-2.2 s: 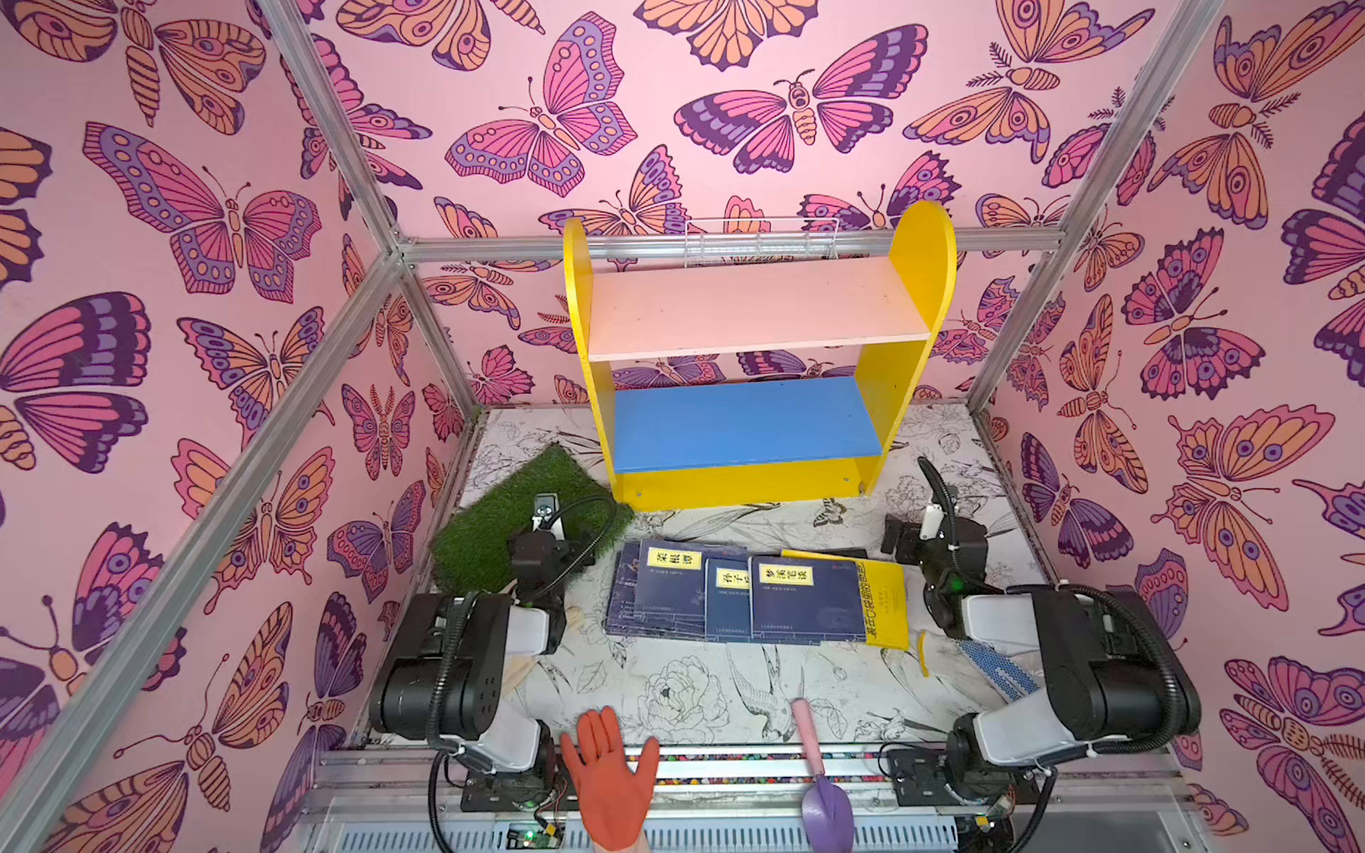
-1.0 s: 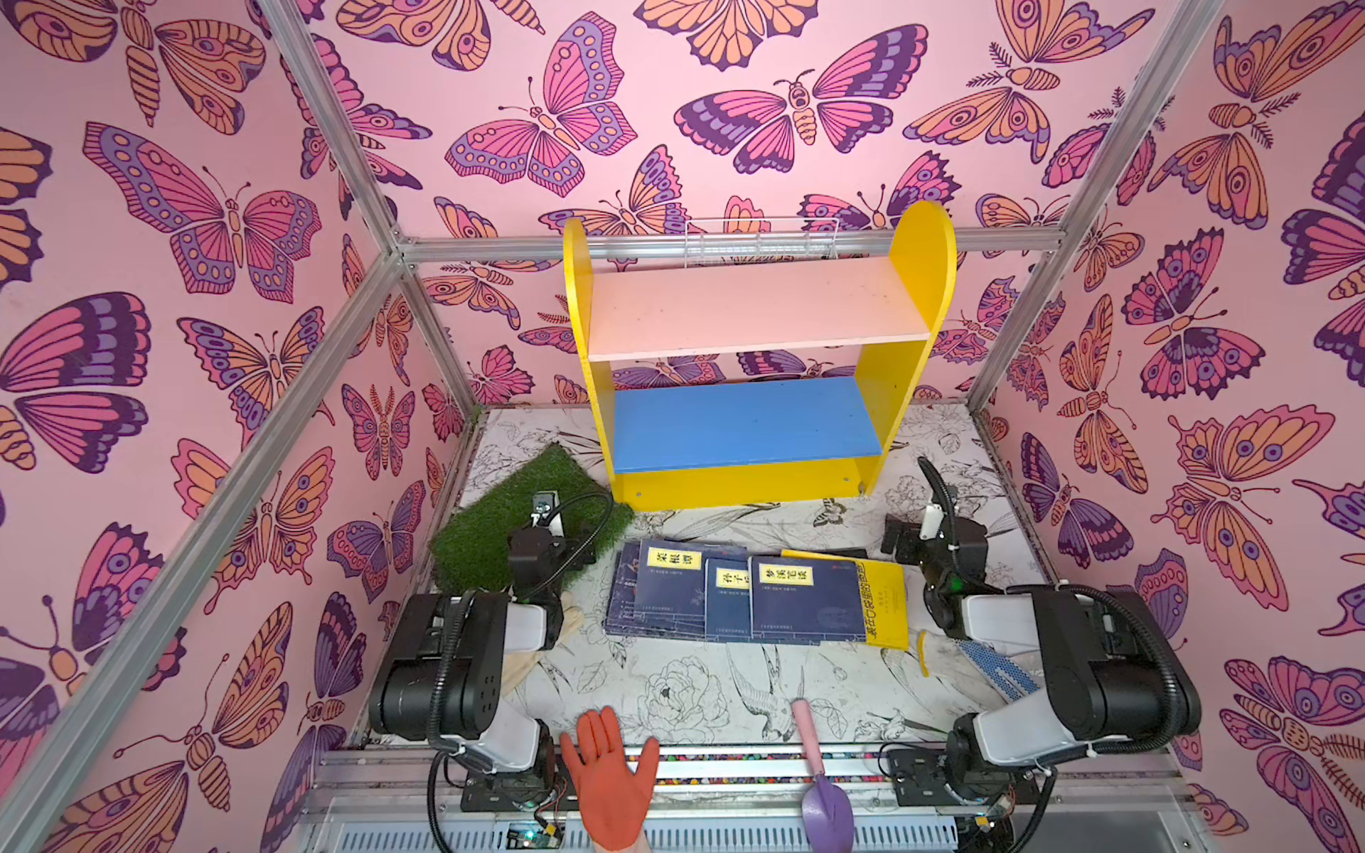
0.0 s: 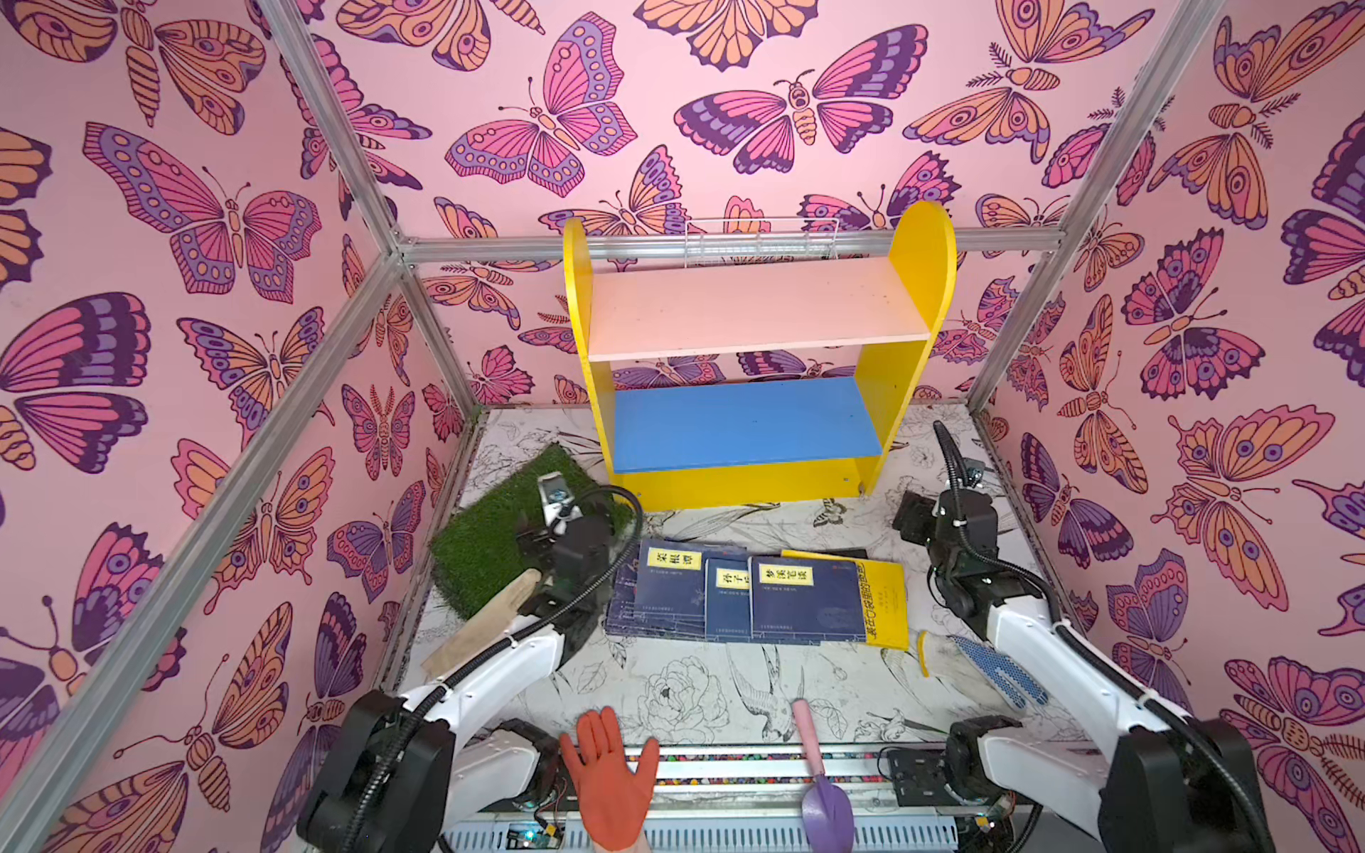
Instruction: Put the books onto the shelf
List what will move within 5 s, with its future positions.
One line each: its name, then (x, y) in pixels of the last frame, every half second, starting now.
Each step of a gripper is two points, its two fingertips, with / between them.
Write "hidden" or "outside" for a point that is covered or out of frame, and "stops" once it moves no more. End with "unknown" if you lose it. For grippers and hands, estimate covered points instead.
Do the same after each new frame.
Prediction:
dark navy book with yellow label: (808, 599) (808, 599) (808, 599) (796, 594) (781, 577) (772, 567) (771, 535) (748, 474) (693, 430) (667, 428) (665, 436)
left gripper: (523, 520)/(537, 527) (626, 572)/(640, 565) (730, 623)/(743, 602) (732, 621)/(747, 598) (724, 613)/(737, 590) (715, 612)/(727, 589) (666, 602)/(676, 579) (626, 602)/(633, 580) (616, 613)/(622, 592) stops
right gripper: (896, 527)/(904, 497) (872, 563)/(875, 539) (847, 598)/(846, 580) (828, 600)/(825, 588) (827, 578)/(825, 564) (822, 570)/(820, 557) (822, 545)/(817, 532) (796, 490)/(788, 479) (737, 443)/(730, 433) (710, 438)/(704, 427) (708, 444)/(703, 432)

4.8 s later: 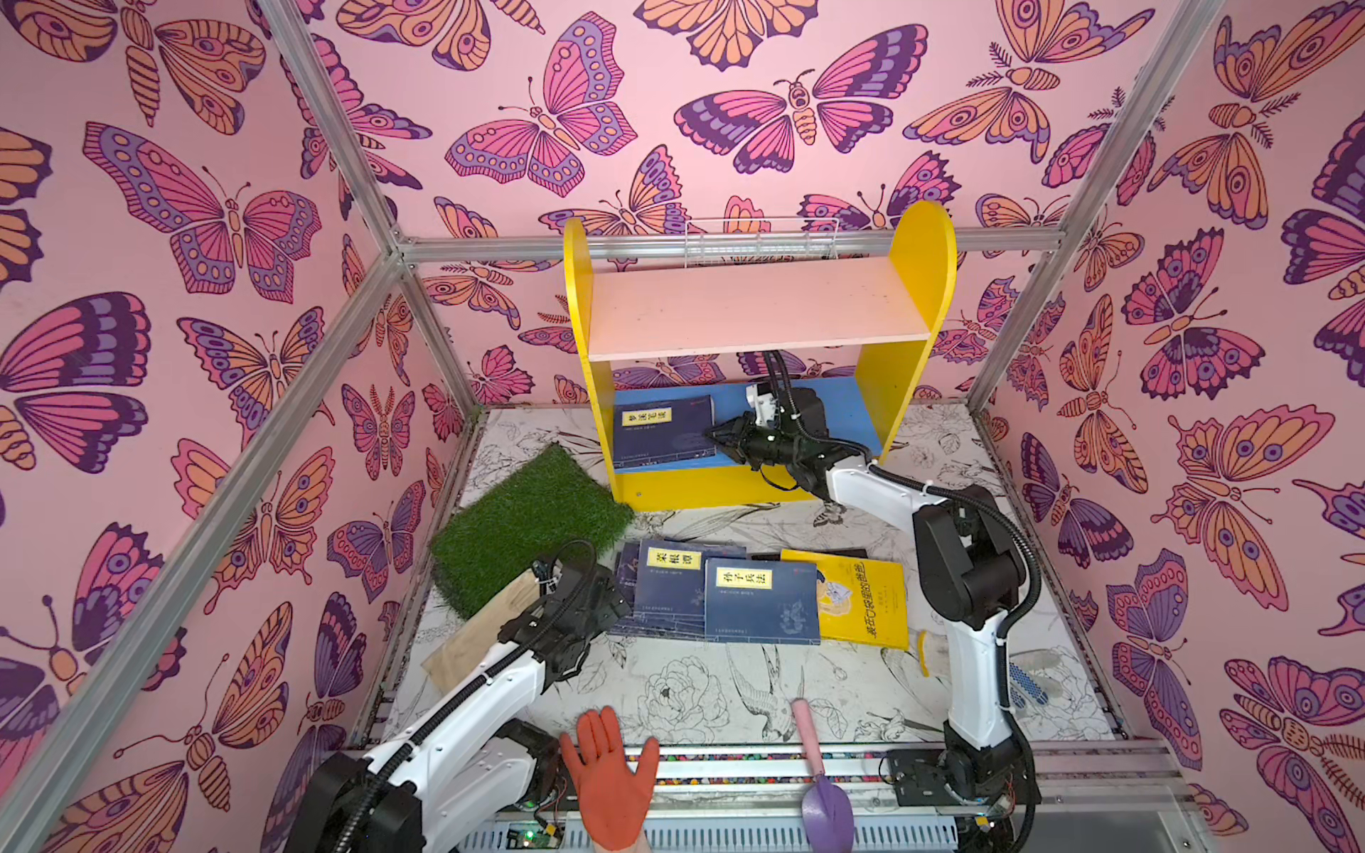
blue book with yellow label: (761, 601) (761, 601) (761, 601) (761, 601) (761, 601) (761, 601) (758, 598) (751, 578) (751, 565) stops
left gripper: (616, 614)/(623, 593) (616, 614)/(623, 593) (617, 614)/(623, 593) (626, 614)/(632, 591) (655, 612)/(660, 584) (709, 626)/(722, 601) (716, 627)/(732, 604) (702, 615)/(715, 590) (700, 608)/(710, 582) (702, 608)/(712, 582) (674, 599)/(685, 569)
right gripper: (708, 441)/(702, 431) (712, 447)/(709, 434) (717, 451)/(717, 436) (719, 457)/(720, 441) (753, 467)/(749, 449) (799, 589)/(798, 571) (795, 622)/(793, 608) (776, 588)/(771, 577) (776, 572)/(770, 561) (791, 584)/(785, 574) (798, 582)/(791, 572)

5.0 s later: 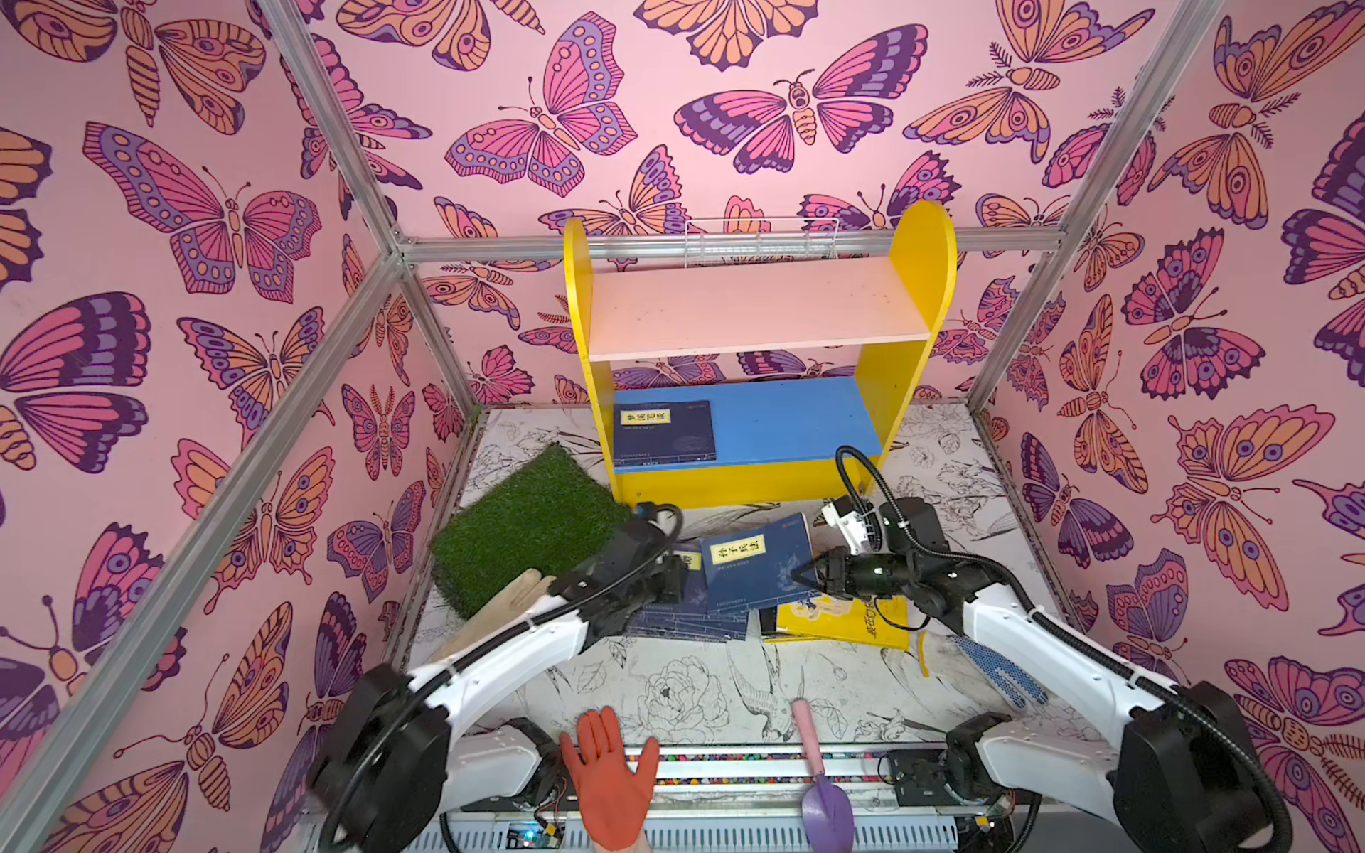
blue book with yellow label: (757, 563) (735, 476) (688, 410) (667, 421) stops
left gripper: (674, 599)/(685, 569) (597, 600)/(605, 583) (598, 614)/(604, 593) (599, 614)/(606, 595) (600, 614)/(606, 595) (600, 614)/(607, 596) (601, 614)/(608, 597) (601, 614)/(608, 597) (602, 614)/(608, 597) (604, 616)/(611, 599) (612, 618)/(619, 599)
right gripper: (798, 582)/(791, 572) (774, 501)/(766, 490) (724, 430)/(716, 420) (701, 437)/(694, 429) (698, 439)/(692, 430) (701, 449)/(696, 436) (703, 459)/(701, 442) (703, 467)/(700, 450) (702, 473)/(697, 456) (702, 473)/(697, 456) (721, 491)/(715, 474)

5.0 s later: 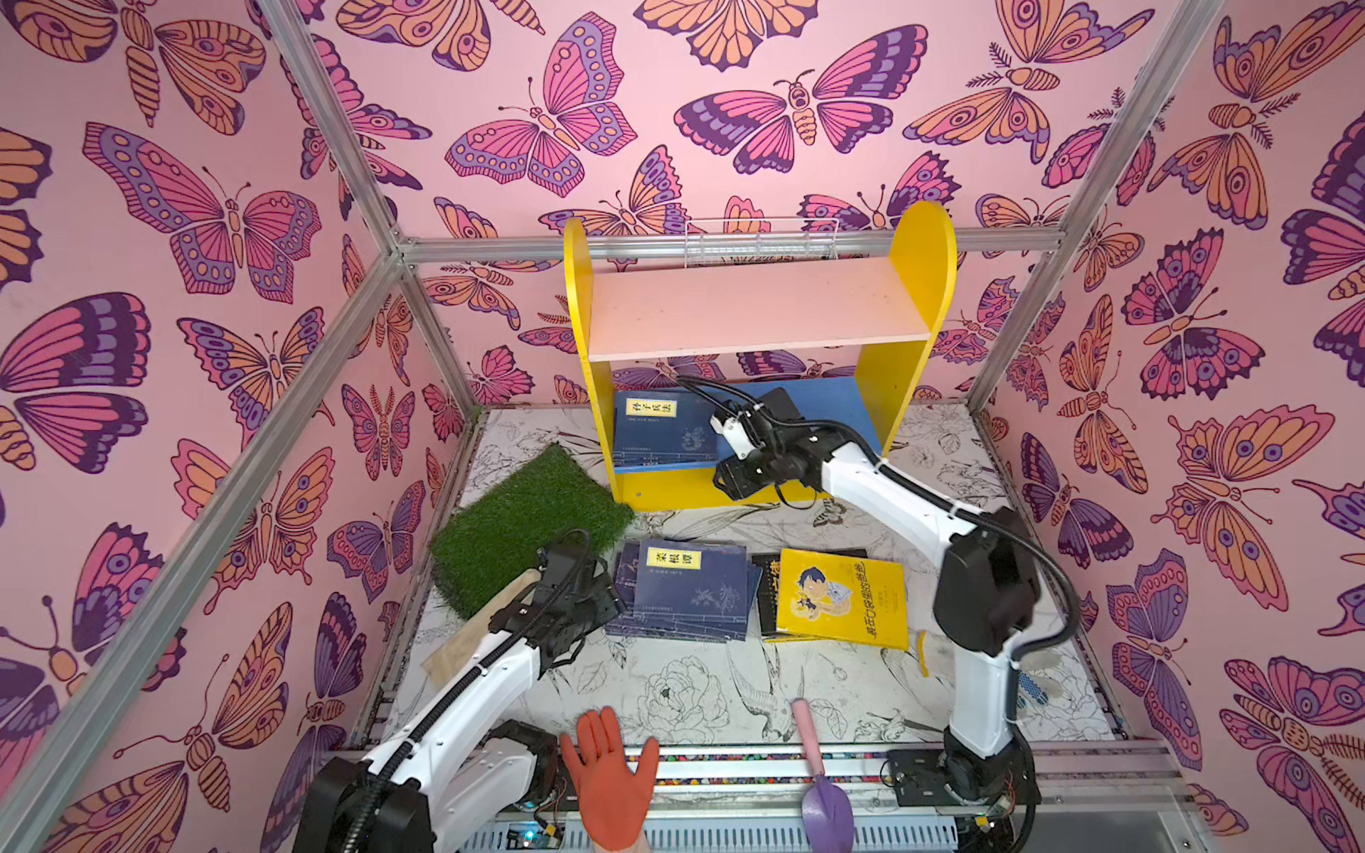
navy book with three-character label: (693, 584) (693, 584) (693, 584) (691, 580) (687, 561) (678, 540) (681, 523) (686, 517) (715, 458) (697, 406) (677, 415)
left gripper: (612, 618)/(618, 599) (646, 606)/(650, 580) (645, 605)/(649, 580) (650, 600)/(654, 576) (643, 587)/(644, 565) (635, 569)/(639, 549) (637, 553)/(641, 536) (634, 559)/(639, 540) (621, 580)/(616, 554) stops
right gripper: (721, 490)/(714, 473) (760, 585)/(754, 564) (746, 588)/(741, 576) (734, 585)/(730, 574) (734, 579)/(729, 568) (739, 563)/(733, 550) (737, 537)/(729, 525) (748, 526)/(739, 513) (775, 481)/(766, 466) (749, 429)/(741, 416) (723, 433)/(717, 422)

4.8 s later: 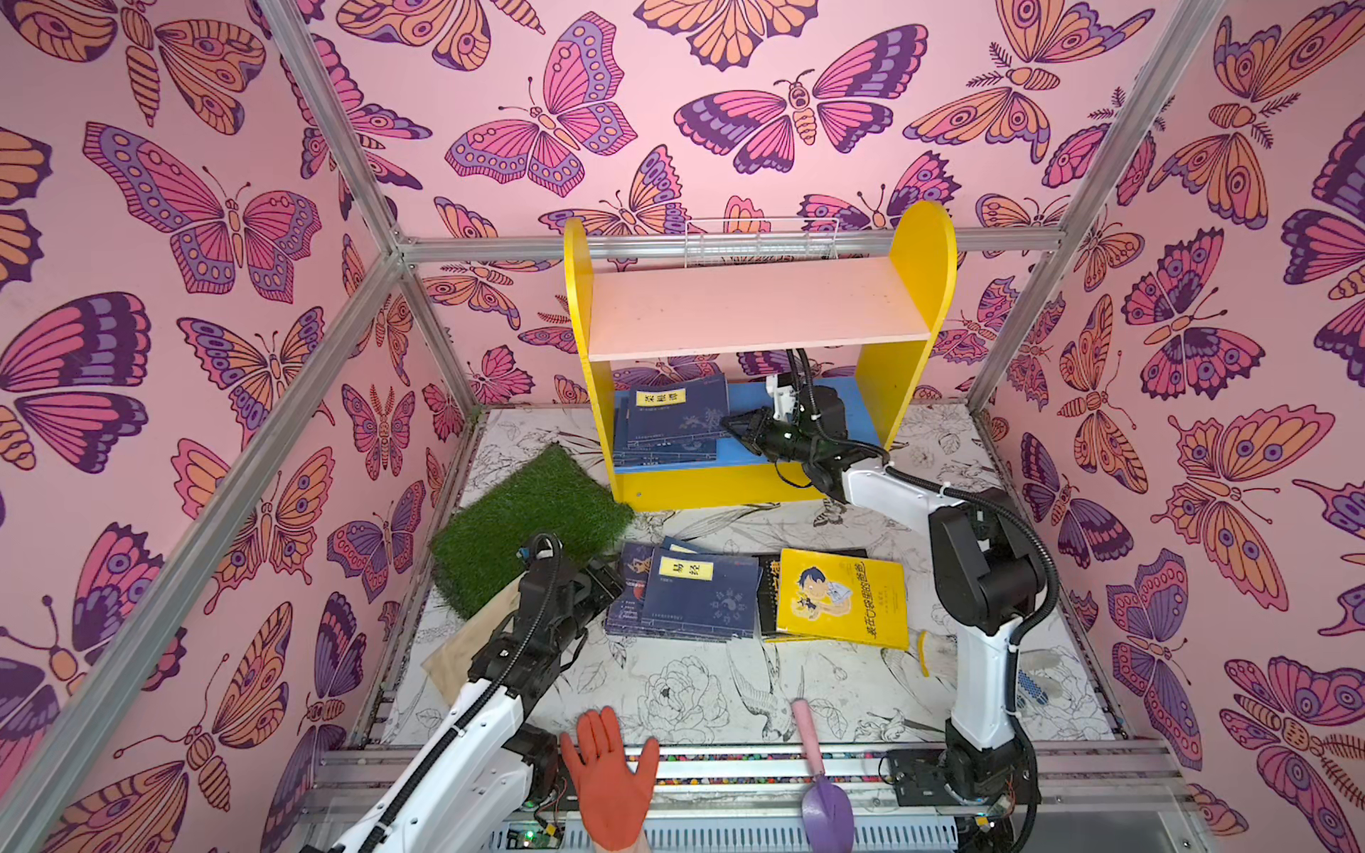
navy book with two-character label: (702, 593) (702, 593) (702, 593) (702, 593) (702, 593) (704, 593) (709, 592) (715, 575) (717, 535) (715, 531) (710, 524)
left gripper: (621, 586)/(616, 561) (621, 586)/(616, 561) (621, 586)/(616, 561) (623, 589)/(619, 562) (629, 591)/(626, 564) (652, 593)/(651, 570) (670, 596)/(670, 574) (674, 587)/(675, 568) (674, 563)/(676, 550) (672, 557)/(676, 543) (667, 553)/(673, 538)
right gripper: (727, 431)/(721, 420) (717, 436)/(710, 425) (706, 441)/(700, 431) (718, 456)/(713, 443) (730, 483)/(726, 468) (742, 562)/(739, 548) (752, 613)/(749, 601) (758, 594)/(753, 583) (766, 554)/(759, 544) stops

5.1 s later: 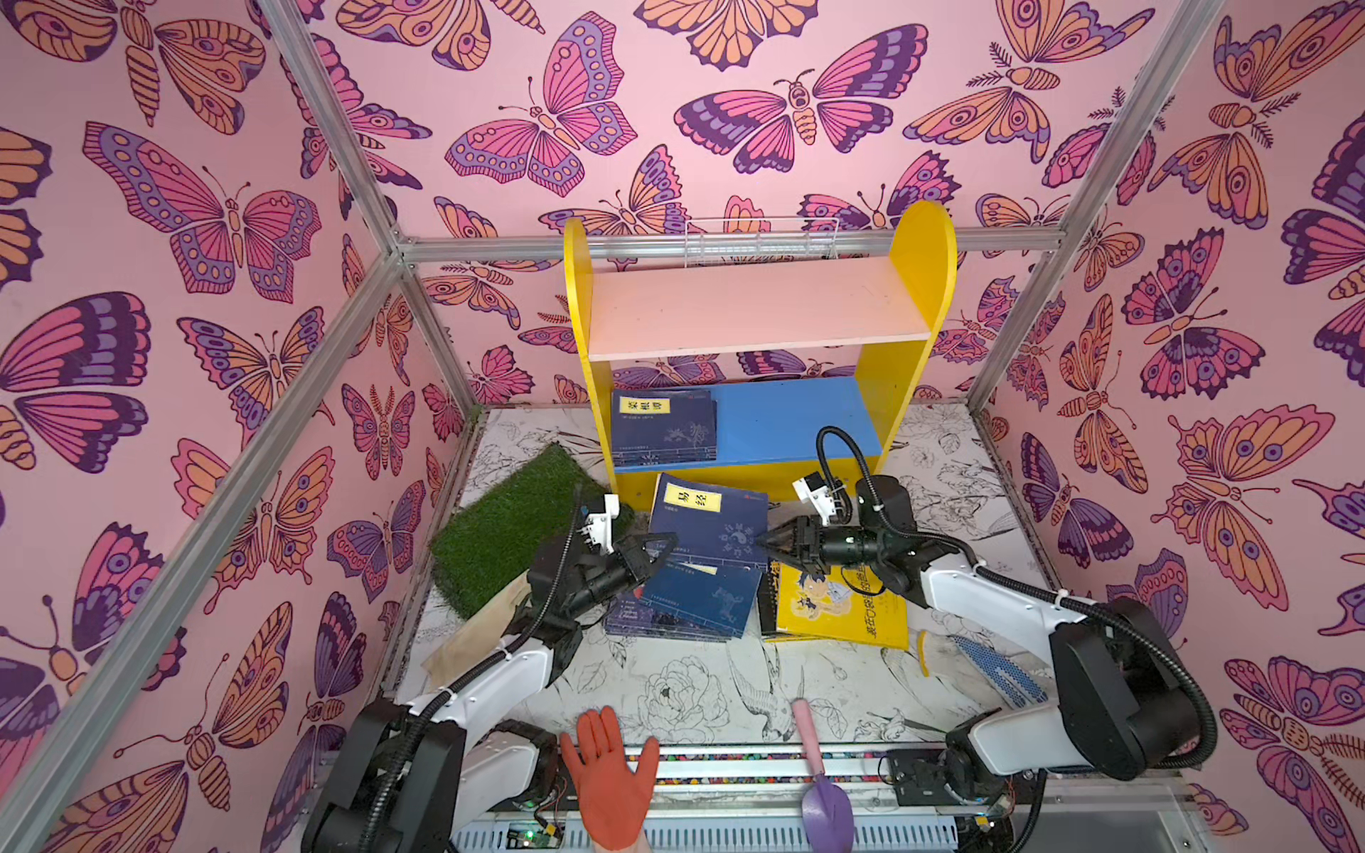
navy book with two-character label: (708, 522) (694, 506) (689, 500) (692, 497) (677, 446) (664, 405) (663, 408) stops
left gripper: (665, 552)/(672, 537) (653, 543)/(659, 527) (651, 538)/(657, 521) (651, 546)/(653, 529) (638, 575)/(636, 555) (629, 594)/(623, 572) stops
right gripper: (759, 548)/(753, 537) (752, 537)/(746, 521) (746, 539)/(739, 523) (744, 529)/(738, 516) (729, 477)/(722, 466) (713, 434)/(706, 426) (707, 435)/(701, 427) (706, 437)/(700, 429) (708, 432)/(703, 424) (708, 443)/(704, 432) (708, 444)/(704, 433)

